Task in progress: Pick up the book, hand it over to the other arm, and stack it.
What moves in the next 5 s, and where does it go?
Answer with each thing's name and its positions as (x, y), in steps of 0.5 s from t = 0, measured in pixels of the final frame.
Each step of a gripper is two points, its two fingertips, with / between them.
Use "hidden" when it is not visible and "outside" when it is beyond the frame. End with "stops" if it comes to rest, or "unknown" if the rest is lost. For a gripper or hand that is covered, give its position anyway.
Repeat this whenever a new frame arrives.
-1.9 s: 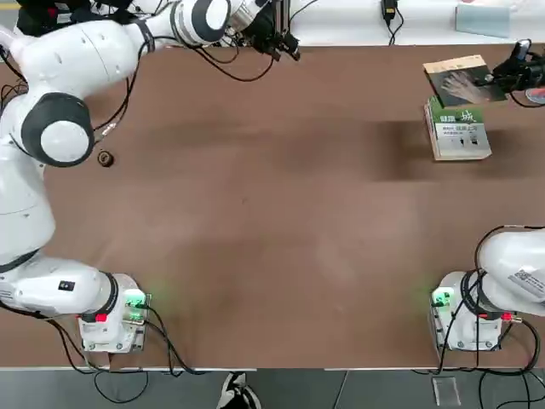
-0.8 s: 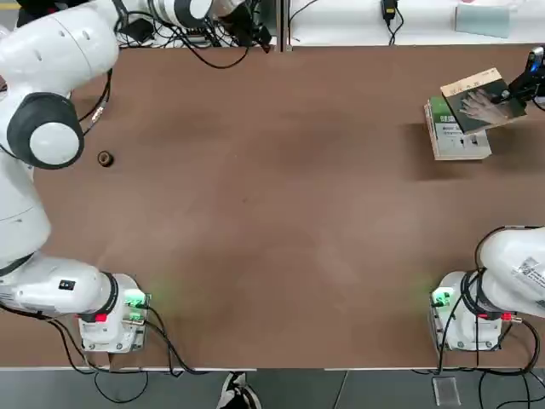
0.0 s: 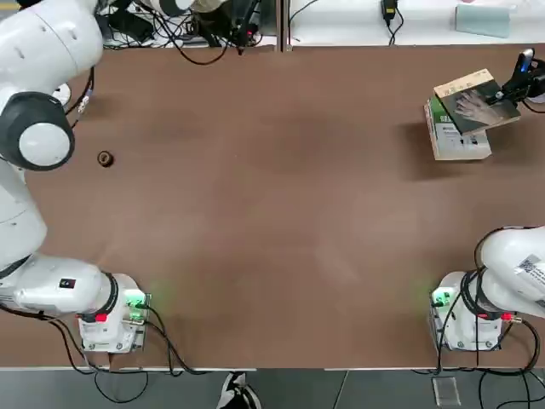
dark book with hand on cover: (476, 102) (484, 101) (482, 109) (482, 112) (481, 112) (480, 113) (476, 120) (475, 117) (473, 114) stops
left gripper: (240, 55)/(212, 47) (215, 55)/(185, 48) (200, 57)/(169, 52) (195, 64)/(165, 60) (192, 74)/(161, 69) (175, 78)/(143, 74) (151, 74)/(118, 69) (135, 66)/(100, 62) (120, 58)/(83, 54) (104, 49)/(66, 47) (106, 50)/(68, 47)
right gripper: (486, 101)/(489, 106) (495, 101)/(497, 106) (492, 110)/(495, 114) (490, 114)/(493, 118) (490, 114)/(492, 118) (489, 114)/(491, 119) (484, 119)/(486, 124) (482, 117)/(485, 121) (480, 115)/(483, 119) stops

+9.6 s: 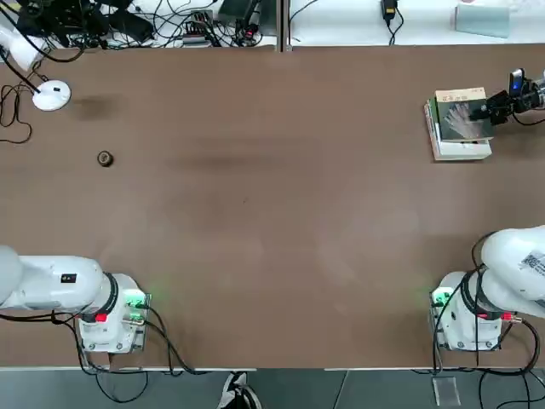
left gripper: (105, 49)/(66, 47) (105, 49)/(66, 47) (105, 49)/(66, 47) (105, 49)/(66, 47) (105, 49)/(66, 47) (105, 49)/(66, 47) (105, 49)/(66, 47) (104, 49)/(66, 47) (102, 49)/(63, 46) (99, 48)/(60, 45) (95, 46)/(55, 44)
right gripper: (469, 116)/(473, 121) (474, 115)/(478, 123) (479, 114)/(483, 125) (485, 113)/(488, 127) (496, 109)/(500, 127) (504, 94)/(510, 113) (491, 84)/(502, 100) (482, 77)/(497, 88) (475, 67)/(495, 76) (469, 57)/(494, 64) (454, 52)/(484, 57)

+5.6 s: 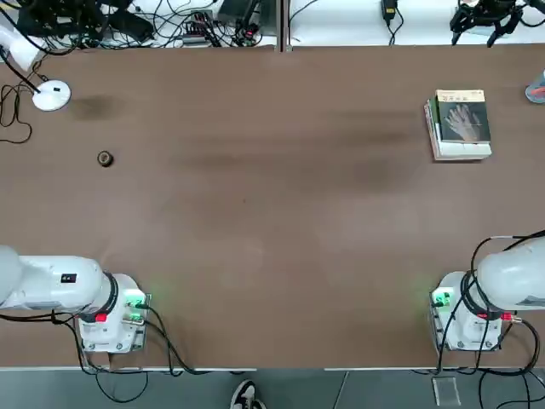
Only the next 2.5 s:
right gripper: (453, 44)/(489, 47) (468, 31)/(508, 31) (476, 27)/(516, 29) (477, 30)/(516, 32) (478, 35)/(516, 35) (478, 38)/(516, 36)

